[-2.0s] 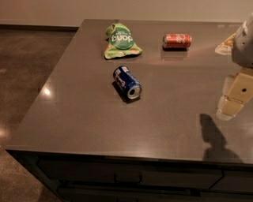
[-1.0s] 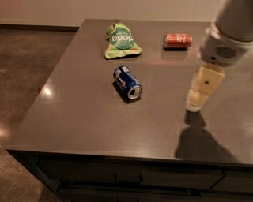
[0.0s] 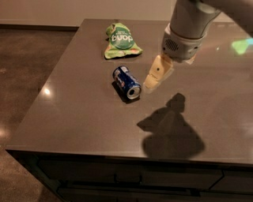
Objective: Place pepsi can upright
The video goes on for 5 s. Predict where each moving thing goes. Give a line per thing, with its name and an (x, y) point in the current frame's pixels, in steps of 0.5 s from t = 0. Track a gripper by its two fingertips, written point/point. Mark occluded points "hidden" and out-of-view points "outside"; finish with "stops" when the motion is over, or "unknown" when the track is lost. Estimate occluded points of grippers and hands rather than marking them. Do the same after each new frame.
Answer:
blue Pepsi can: (127, 82) (127, 82) (127, 82) (127, 82) (127, 80) (127, 78) (126, 75) (126, 62) (134, 57) (145, 57) (155, 62)
robot gripper: (147, 90)/(190, 62) (129, 93)/(175, 67) (117, 90)/(162, 71) (112, 91)/(158, 73) (115, 90)/(153, 73) (120, 88)/(146, 73) (125, 85)/(140, 72) (130, 72)/(137, 58) (143, 66)/(144, 51) (158, 65)/(151, 48) (170, 67)/(156, 47)

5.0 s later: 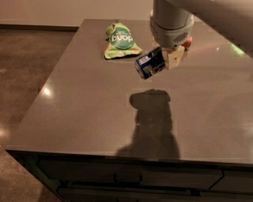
blue Pepsi can: (155, 62) (157, 60) (160, 58) (162, 57) (162, 59) (163, 62) (162, 61) (163, 61) (162, 62) (159, 64) (153, 69)
robot gripper: (170, 67)/(156, 47) (174, 64)/(158, 45) (177, 62)/(160, 43) (176, 59)/(163, 43) (167, 55)/(170, 48) (158, 51)/(176, 53) (153, 50)/(177, 54) (154, 50)/(178, 53) (154, 52)/(174, 49) (151, 54)/(167, 48) (144, 60)/(157, 52)

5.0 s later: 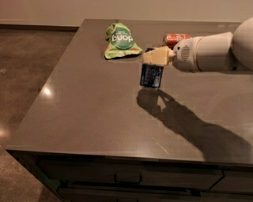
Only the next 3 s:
blue Pepsi can: (153, 69) (150, 70) (146, 71) (144, 71) (144, 74) (142, 76) (142, 79)
robot gripper: (144, 60)/(157, 52) (141, 65)/(154, 56) (137, 67)/(152, 57) (135, 68)/(151, 58) (135, 71)/(151, 60) (132, 76)/(154, 62) (127, 83)/(162, 60)

